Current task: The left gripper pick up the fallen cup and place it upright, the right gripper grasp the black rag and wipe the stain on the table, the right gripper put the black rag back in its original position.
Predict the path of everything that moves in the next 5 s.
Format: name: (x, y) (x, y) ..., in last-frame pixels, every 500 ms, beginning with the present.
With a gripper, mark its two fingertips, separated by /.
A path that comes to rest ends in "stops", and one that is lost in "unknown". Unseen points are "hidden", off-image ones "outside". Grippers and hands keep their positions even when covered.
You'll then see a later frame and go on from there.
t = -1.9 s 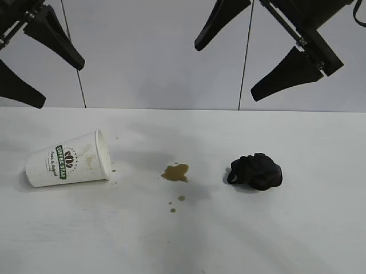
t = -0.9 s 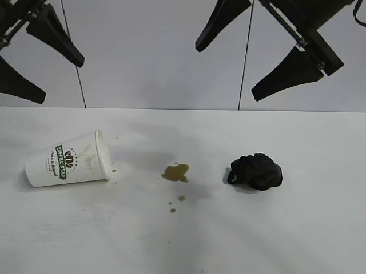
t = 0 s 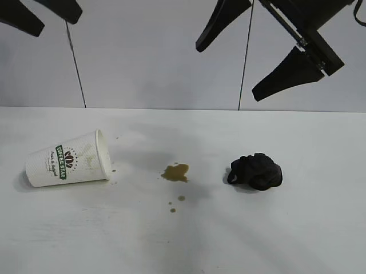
white paper coffee cup: (71, 161) (71, 161) (71, 161) (71, 161) (71, 160) (71, 159) (70, 158) (105, 106) (83, 51) (68, 98) (72, 122)
robot's left gripper: (50, 36)/(71, 29) (57, 73)/(54, 99) (78, 120)/(73, 148) (86, 139)/(81, 167) (91, 149)/(88, 176) (93, 151)/(92, 178) (93, 154)/(93, 175) (124, 105)/(131, 120) (92, 36)/(97, 32) (72, 84)/(78, 92) (73, 97)/(80, 110)

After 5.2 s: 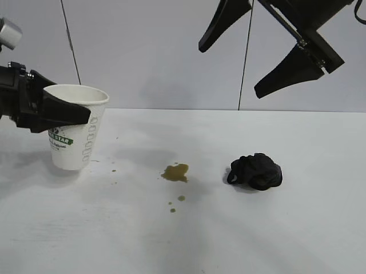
white paper coffee cup: (75, 126) (76, 130) (89, 143) (95, 146) stops
robot's left gripper: (81, 107)/(87, 120) (85, 113)/(90, 129) (99, 125)/(102, 142) (96, 126)/(100, 147) (87, 147)/(90, 170) (11, 142)/(25, 154) outside stops

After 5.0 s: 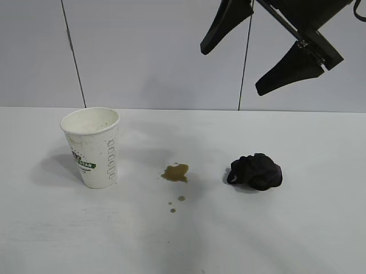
crumpled black rag: (256, 171) (256, 171) (256, 171) (256, 171) (253, 164) (224, 125) (168, 155) (167, 166) (192, 165) (194, 169) (165, 161)
robot's right gripper: (217, 61)/(251, 85) (217, 61)/(251, 85) (231, 77)/(264, 91) (251, 148)/(283, 149) (258, 176)/(267, 177) (221, 126)/(228, 127) (169, 163)/(176, 163) (166, 178)/(173, 177) (201, 169)/(208, 168) (191, 174)/(198, 174) (165, 168)/(172, 168)

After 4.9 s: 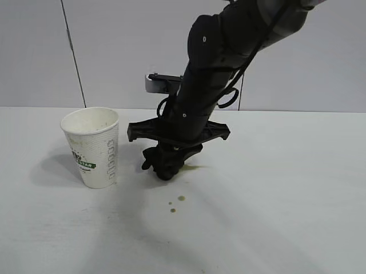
crumpled black rag: (164, 161) (169, 162) (224, 154) (200, 185) (181, 201) (207, 182) (166, 194) (217, 176) (227, 171) stops
robot's right gripper: (163, 164)/(170, 164) (168, 167)/(175, 166) (224, 162)/(231, 161) (203, 190)/(209, 189) (175, 209)/(182, 206) (209, 186)/(216, 184) (153, 200)/(161, 198) (225, 179)/(231, 176) (219, 172)/(241, 165) (248, 106)/(279, 104) outside

